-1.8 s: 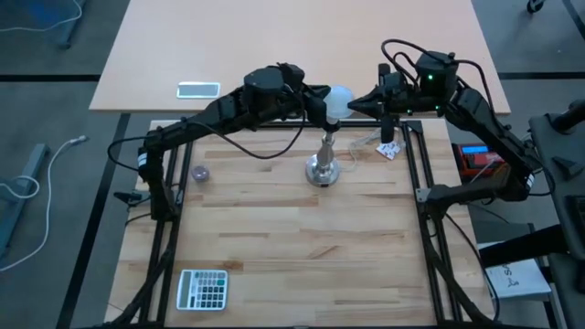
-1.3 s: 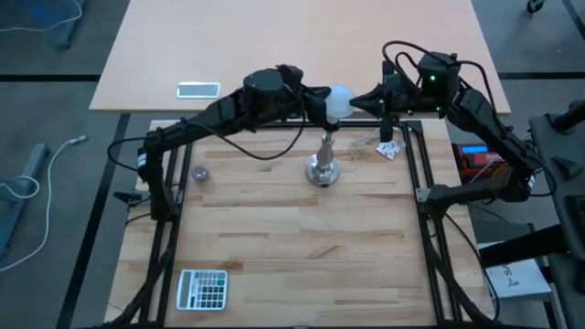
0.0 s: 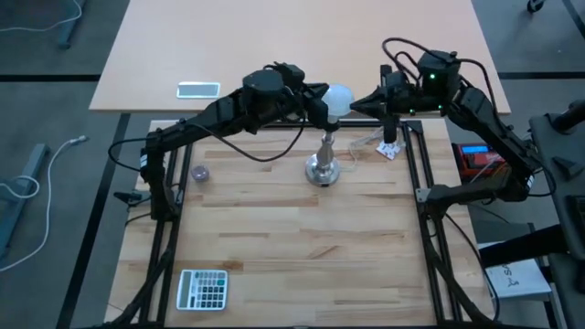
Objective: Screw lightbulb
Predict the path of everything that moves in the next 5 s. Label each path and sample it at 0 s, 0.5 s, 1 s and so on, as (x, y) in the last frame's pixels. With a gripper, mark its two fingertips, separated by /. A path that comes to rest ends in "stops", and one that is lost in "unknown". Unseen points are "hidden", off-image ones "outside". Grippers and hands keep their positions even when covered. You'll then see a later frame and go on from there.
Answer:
robot's left gripper: (327, 85)/(328, 86) (328, 93)/(329, 94) (333, 99)/(334, 99) (339, 96)/(340, 96) (331, 86)/(332, 86) (326, 90)/(327, 90) (329, 95)/(330, 96) (332, 89)/(333, 89) (325, 82)/(326, 83) (320, 81)/(322, 81) (323, 88)/(324, 89)
robot's right gripper: (352, 105)/(352, 105) (351, 105)/(351, 105) (352, 100)/(352, 100) (350, 97)/(350, 97) (356, 94)/(356, 94) (352, 101)/(352, 101) (350, 97)/(350, 97) (351, 94)/(351, 94) (353, 91)/(353, 91) (353, 97)/(353, 97) (346, 104)/(346, 104)

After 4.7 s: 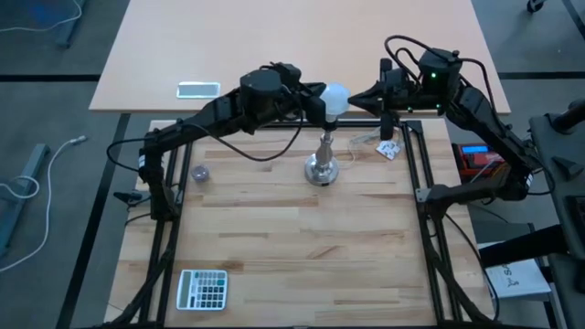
robot's left gripper: (324, 84)/(325, 85) (324, 91)/(325, 92) (329, 99)/(330, 99) (333, 98)/(334, 98) (330, 86)/(331, 87) (331, 92)/(332, 93) (338, 96)/(339, 97) (331, 84)/(332, 85) (325, 89)/(326, 90) (331, 91)/(332, 91) (336, 94)/(337, 94)

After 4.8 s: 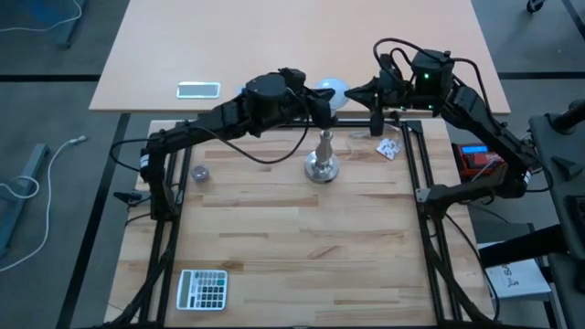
robot's left gripper: (334, 92)/(335, 93) (336, 91)/(337, 92) (329, 77)/(330, 78) (323, 83)/(324, 84) (323, 87)/(325, 87) (329, 96)/(330, 96) (334, 95)/(335, 95) (324, 84)/(325, 84) (329, 90)/(330, 91) (335, 100)/(336, 100) (334, 94)/(335, 95)
robot's right gripper: (344, 94)/(344, 94) (344, 93)/(344, 93) (349, 93)/(349, 93) (351, 91)/(351, 91) (349, 96)/(349, 96) (348, 92)/(348, 92) (350, 87)/(350, 87) (348, 96)/(348, 96) (347, 95)/(347, 95) (344, 89)/(344, 89) (353, 83)/(353, 83)

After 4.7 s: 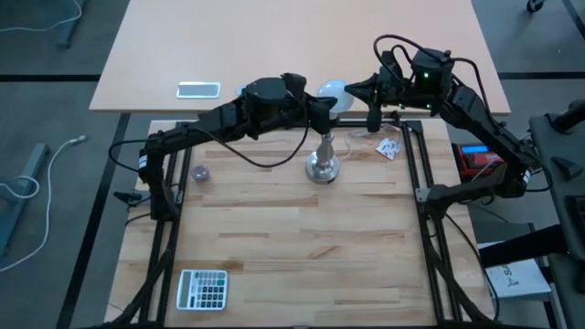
robot's left gripper: (336, 101)/(337, 101) (331, 84)/(332, 84) (330, 84)/(331, 84) (336, 95)/(337, 95) (336, 98)/(337, 98) (328, 81)/(329, 82) (332, 91)/(333, 91) (337, 100)/(337, 101) (325, 85)/(326, 86) (325, 94)/(326, 95) (327, 100)/(328, 101)
robot's right gripper: (345, 89)/(345, 89) (353, 91)/(353, 91) (349, 97)/(349, 97) (348, 93)/(348, 93) (355, 86)/(355, 86) (357, 101)/(357, 101) (355, 100)/(355, 100) (352, 95)/(352, 95) (357, 107)/(357, 107) stops

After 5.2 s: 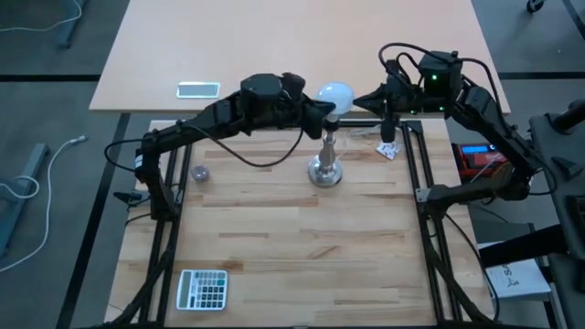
robot's left gripper: (334, 105)/(334, 106) (324, 85)/(325, 86) (325, 88)/(326, 89) (331, 97)/(332, 98) (333, 97)/(334, 98) (327, 92)/(328, 93) (336, 100)/(337, 101) (333, 93)/(334, 93) (325, 93)/(326, 93) (333, 103)/(334, 103) (328, 99)/(329, 100)

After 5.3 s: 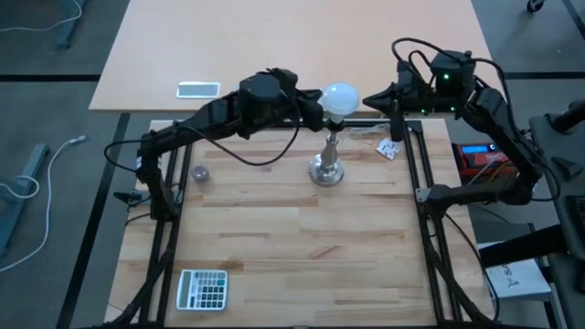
robot's left gripper: (320, 91)/(321, 92) (325, 96)/(326, 97) (331, 107)/(332, 108) (324, 93)/(325, 94) (332, 101)/(333, 101) (334, 103)/(335, 104) (327, 88)/(328, 89) (335, 96)/(336, 96) (336, 91)/(337, 92) (330, 91)/(331, 91) (337, 99)/(338, 100)
robot's right gripper: (364, 100)/(364, 100) (359, 102)/(359, 102) (360, 93)/(360, 93) (357, 104)/(357, 104) (356, 100)/(356, 100) (358, 95)/(358, 95) (358, 98)/(358, 98) (354, 97)/(354, 97) (358, 93)/(358, 93) (358, 105)/(358, 105) (352, 101)/(352, 101)

